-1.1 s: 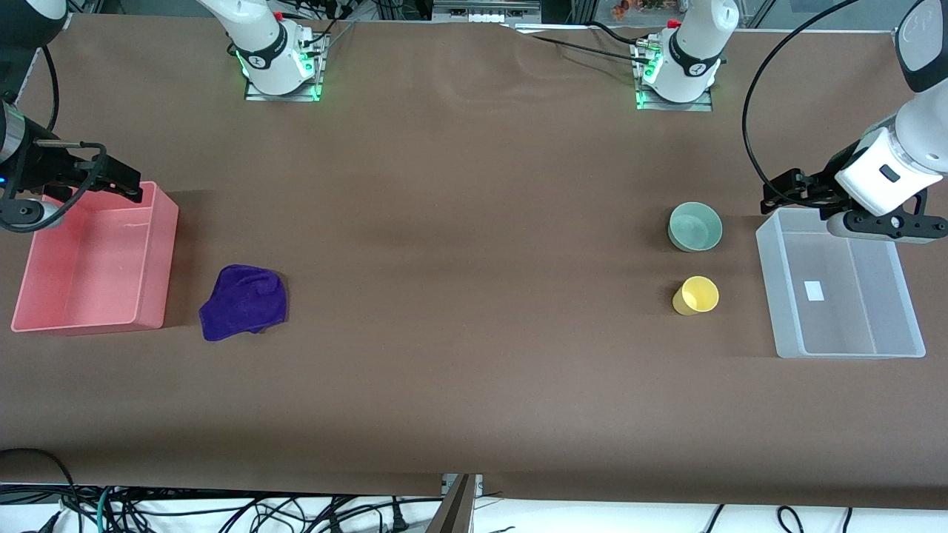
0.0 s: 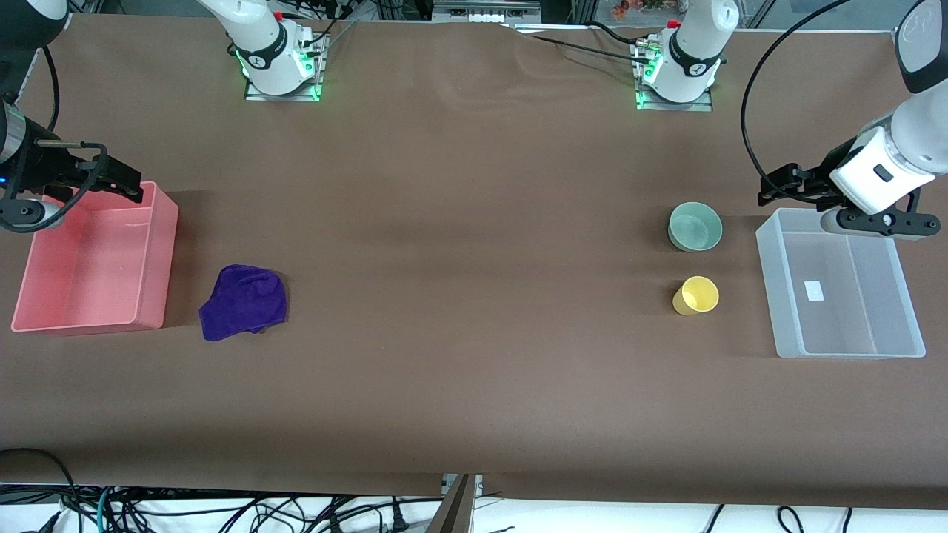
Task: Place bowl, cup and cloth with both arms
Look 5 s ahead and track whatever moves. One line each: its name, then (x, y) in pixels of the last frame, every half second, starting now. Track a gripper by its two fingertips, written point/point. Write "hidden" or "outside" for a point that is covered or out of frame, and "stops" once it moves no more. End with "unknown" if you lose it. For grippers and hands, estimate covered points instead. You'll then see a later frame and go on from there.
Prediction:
green bowl: (695, 227) (695, 227) (695, 227) (695, 227) (695, 227) (692, 225) (725, 217) (770, 230) (806, 261) (819, 272) hidden
purple cloth: (243, 302) (243, 302) (243, 302) (243, 302) (243, 302) (243, 302) (244, 305) (200, 287) (122, 252) (76, 236) (84, 237)
robot's left gripper: (762, 200)/(815, 205) (756, 188)/(807, 193) (738, 198)/(785, 209) (705, 217)/(737, 241) (697, 231)/(717, 251) (704, 243)/(705, 244) (722, 231)/(723, 233) (848, 248)/(849, 249) (848, 281)/(850, 282) (846, 285)/(861, 294) (797, 276)/(840, 297)
robot's right gripper: (72, 197)/(137, 196) (74, 197)/(138, 197) (112, 232)/(172, 229) (184, 290)/(234, 285) (233, 302)/(275, 296) (247, 299)/(286, 292) (251, 300)/(274, 296) (236, 299)/(241, 297) (105, 249)/(111, 247) (53, 229)/(58, 227) (80, 244)/(85, 242)

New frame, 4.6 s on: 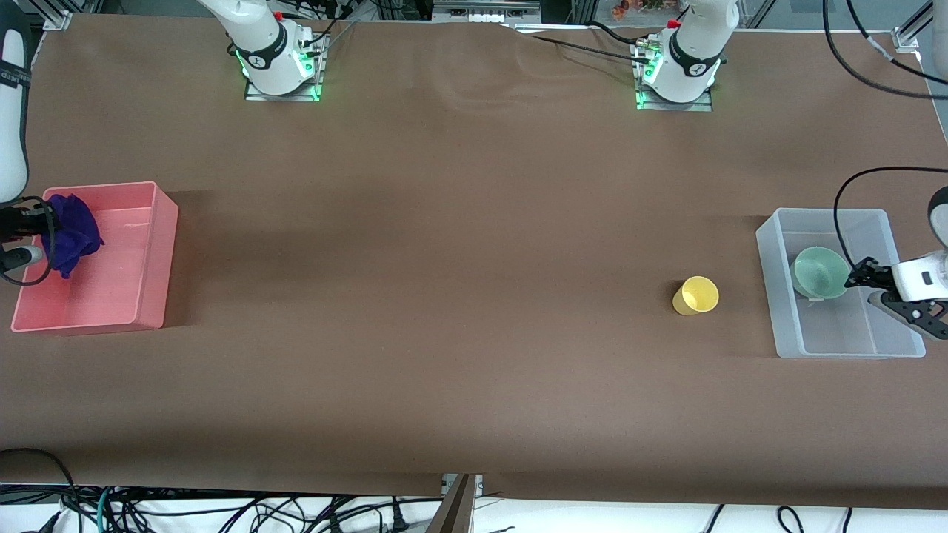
yellow cup: (696, 296) (696, 296) (696, 296) (697, 297) (719, 292) (797, 261) (822, 255) stops
purple cloth: (70, 234) (88, 238) (106, 242) (120, 246) stops
robot's left gripper: (848, 284)/(869, 296) (772, 279)/(815, 299) (709, 297)/(744, 312) (711, 302)/(722, 306) (725, 300)/(727, 300) (832, 263)/(834, 264) (854, 256)/(856, 257) (843, 260)/(853, 264) (847, 245)/(891, 263) (801, 217)/(860, 233) (778, 232)/(833, 242)
robot's right gripper: (53, 229)/(59, 227) (86, 242)/(91, 240) (92, 234)/(99, 232) (54, 247)/(93, 234) (47, 240)/(101, 230) (87, 221)/(145, 214) (67, 226)/(128, 221) (38, 205)/(103, 203) (46, 175)/(110, 174) (56, 178)/(119, 175) (60, 180)/(123, 177)

